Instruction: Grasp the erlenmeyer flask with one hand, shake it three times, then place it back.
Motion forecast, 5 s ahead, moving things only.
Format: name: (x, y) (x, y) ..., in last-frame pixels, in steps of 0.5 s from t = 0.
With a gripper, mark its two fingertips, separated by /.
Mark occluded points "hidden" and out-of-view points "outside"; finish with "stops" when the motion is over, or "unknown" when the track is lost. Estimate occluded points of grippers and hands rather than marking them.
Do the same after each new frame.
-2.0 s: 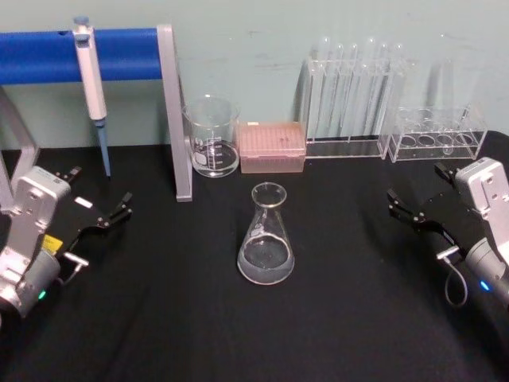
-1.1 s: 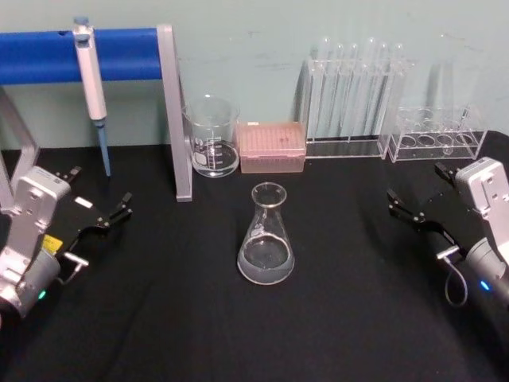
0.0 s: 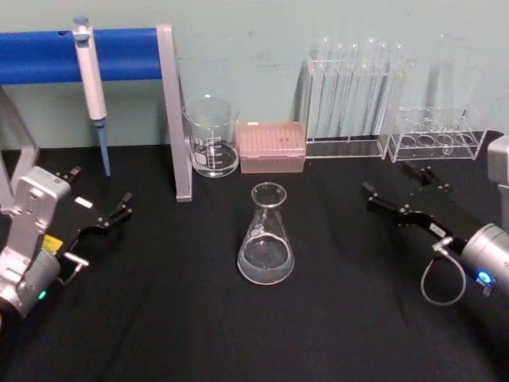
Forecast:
glass erlenmeyer flask: (266, 238) (266, 238) (266, 238) (266, 238) (266, 238) (266, 238) (266, 238) (267, 235) (272, 213) (282, 184) (290, 173)
robot's right gripper: (367, 190)/(406, 169) (318, 211)/(352, 183) (283, 225)/(314, 193) (258, 221)/(288, 188) (246, 220)/(276, 187) (246, 221)/(275, 188) (249, 216)/(271, 191) (254, 211)/(267, 196) (260, 186)/(275, 171) (277, 140)/(295, 126) (285, 137)/(302, 124)

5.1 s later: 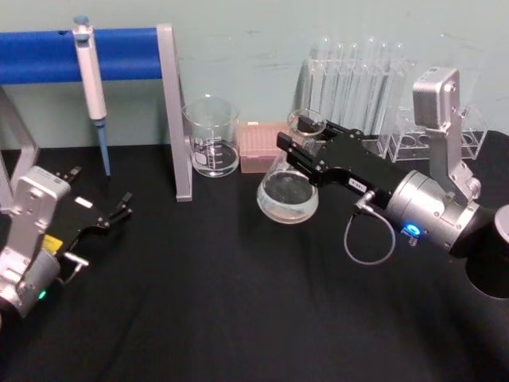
glass erlenmeyer flask: (292, 171) (291, 174) (291, 175) (290, 177) (289, 178) (289, 177) (274, 193) (248, 231) (239, 248) (243, 240) (286, 181)
robot's right gripper: (285, 138)/(303, 125) (284, 142)/(301, 128) (284, 143)/(301, 129) (283, 145)/(300, 131) (283, 146)/(300, 132) (283, 144)/(299, 130) (263, 163)/(278, 147) (235, 204)/(245, 182) (226, 224)/(234, 199) (230, 216)/(238, 192) (276, 149)/(292, 133)

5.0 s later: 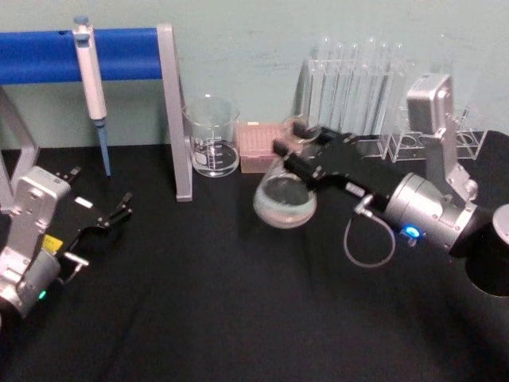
glass erlenmeyer flask: (289, 177) (333, 161) (354, 153) (348, 155) (308, 174) (261, 204) (239, 237) (235, 253) (246, 226) (284, 181) (324, 158)
robot's right gripper: (282, 144)/(298, 130) (340, 117)/(361, 108) (360, 117)/(381, 109) (346, 119)/(367, 111) (298, 137)/(316, 125) (248, 174)/(262, 155) (225, 214)/(234, 191) (222, 230)/(228, 205) (233, 201)/(243, 179) (280, 144)/(296, 130) (329, 116)/(349, 107)

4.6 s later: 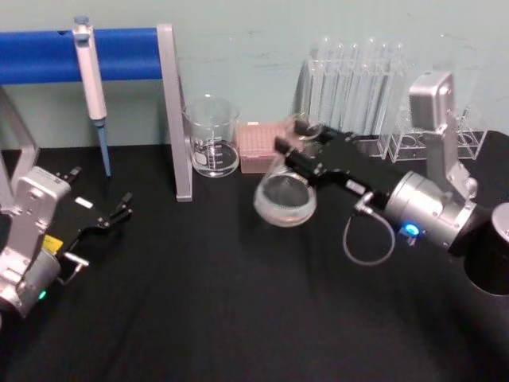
glass erlenmeyer flask: (289, 175) (329, 155) (349, 147) (355, 146) (340, 155) (310, 169) (288, 184) (281, 194) (279, 197) (278, 201) (277, 205)
robot's right gripper: (286, 139)/(303, 126) (332, 116)/(352, 106) (351, 112)/(373, 104) (355, 111)/(376, 103) (344, 114)/(364, 105) (302, 133)/(320, 120) (278, 156)/(292, 140) (272, 164)/(285, 147) (271, 167)/(284, 150) (270, 169)/(283, 153) (267, 175)/(280, 158)

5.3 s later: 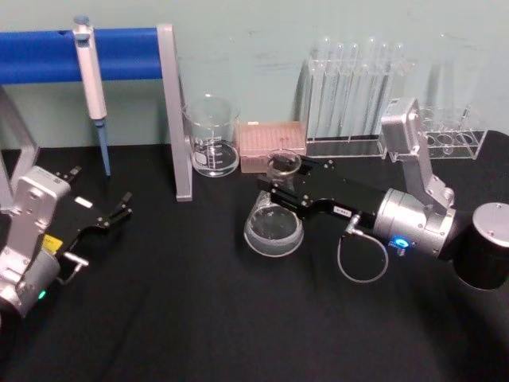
glass erlenmeyer flask: (276, 208) (269, 215) (262, 220) (257, 223) (257, 226) stops
robot's right gripper: (265, 179)/(277, 163) (257, 187)/(269, 171) (250, 193)/(262, 177) (243, 196)/(255, 180) (242, 200)/(253, 184) (243, 203)/(254, 187) (243, 203)/(254, 187) (238, 210)/(259, 180) (237, 213)/(262, 178) (259, 218)/(283, 182) (294, 225)/(319, 188)

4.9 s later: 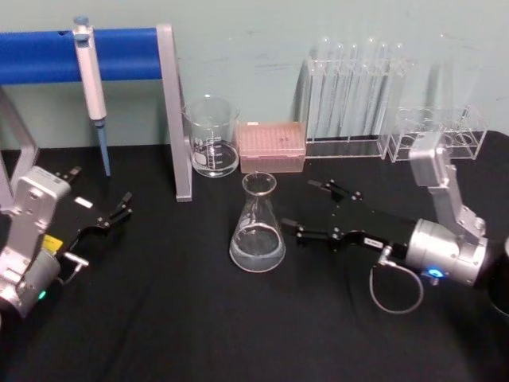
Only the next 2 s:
robot's right gripper: (287, 224)/(312, 187) (318, 205)/(347, 171) (342, 156)/(383, 135) (342, 176)/(382, 161) (339, 185)/(379, 170)

